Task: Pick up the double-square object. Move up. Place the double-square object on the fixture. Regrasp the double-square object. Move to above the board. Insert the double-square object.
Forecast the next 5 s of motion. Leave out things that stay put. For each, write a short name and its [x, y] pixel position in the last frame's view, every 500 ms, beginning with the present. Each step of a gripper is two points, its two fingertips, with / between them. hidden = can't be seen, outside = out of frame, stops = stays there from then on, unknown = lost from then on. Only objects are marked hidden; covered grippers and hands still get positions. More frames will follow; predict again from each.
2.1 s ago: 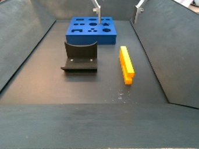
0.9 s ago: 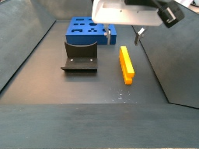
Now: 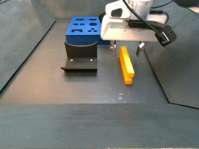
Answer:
yellow double-square object: [126, 64] [128, 64] [130, 64] [131, 61] [132, 56] [133, 51] [136, 41] [139, 29] [139, 23] [132, 24] [122, 28]
gripper: [115, 55]/[135, 55] [122, 57]/[131, 58] [121, 56]/[130, 57] [121, 57]/[130, 58] [122, 53]/[131, 53] [123, 45]/[132, 46] [124, 36]/[134, 37] [126, 26]/[136, 26] [127, 15]/[138, 16] [119, 19]/[131, 20] [110, 22]/[122, 23]

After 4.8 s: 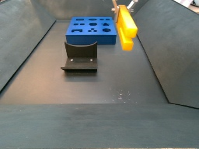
yellow double-square object: [126, 26] [116, 29] [107, 21] [102, 22] [97, 22] [93, 22] [87, 22] [84, 25] [83, 37] [82, 43] [82, 45]
gripper: [114, 21]/[126, 22] [105, 23]/[117, 24] [99, 14]/[110, 15] [94, 11]/[105, 11] [90, 9]/[101, 9] [86, 8]/[97, 8] [80, 7]/[92, 7] [77, 8]/[88, 8] [77, 22]/[88, 22] [77, 29]/[87, 29] [73, 29]/[91, 29]

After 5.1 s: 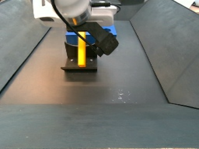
gripper: [71, 29]/[93, 29] [68, 16]/[92, 16] outside outside outside outside outside outside outside outside [67, 15]/[92, 13]

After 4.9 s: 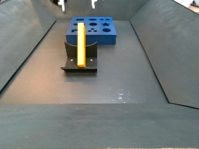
yellow double-square object: [81, 45] [81, 45] [81, 45] [81, 39] [82, 28] [86, 17] [92, 8] [97, 1] hidden hidden hidden
gripper: [67, 12]/[92, 9] [68, 27]/[92, 25] [70, 37]/[92, 36] [76, 33]/[87, 32] [76, 18]/[88, 17] outside outside outside outside outside outside

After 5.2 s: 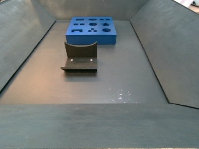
yellow double-square object: hidden [96, 0] [89, 0] [84, 1] [81, 4] [79, 3] [79, 4] [80, 4] [80, 5] [81, 6] [80, 7]

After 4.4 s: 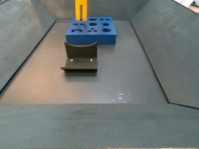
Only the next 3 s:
yellow double-square object: [81, 6] [80, 7] [80, 8] [79, 9] [78, 11] [78, 14] [79, 16]
gripper: outside outside outside outside outside/[78, 0] [79, 5]/[79, 7] [80, 7]/[80, 13]

